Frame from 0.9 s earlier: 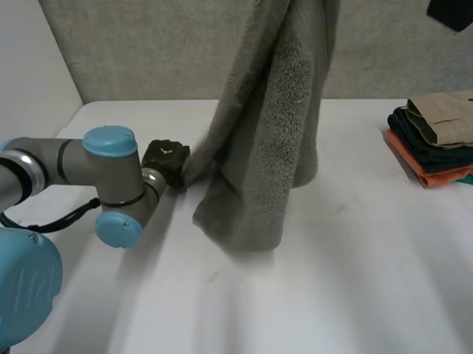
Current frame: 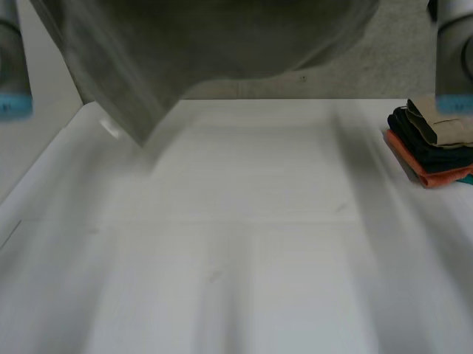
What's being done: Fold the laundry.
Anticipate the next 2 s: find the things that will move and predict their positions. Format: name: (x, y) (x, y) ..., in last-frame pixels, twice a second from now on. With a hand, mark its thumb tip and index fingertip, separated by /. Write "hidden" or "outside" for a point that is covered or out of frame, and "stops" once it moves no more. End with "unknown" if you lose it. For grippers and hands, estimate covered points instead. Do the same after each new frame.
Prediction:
grey towel: (188, 46) (223, 119) (249, 178) (244, 176) (225, 171)
left robot hand: outside outside (123, 187)/(120, 178) (107, 173)/(103, 164) (67, 130)/(61, 117)
right robot hand: outside outside (343, 215)/(334, 204) (359, 198)/(351, 188) (446, 131)/(441, 116)

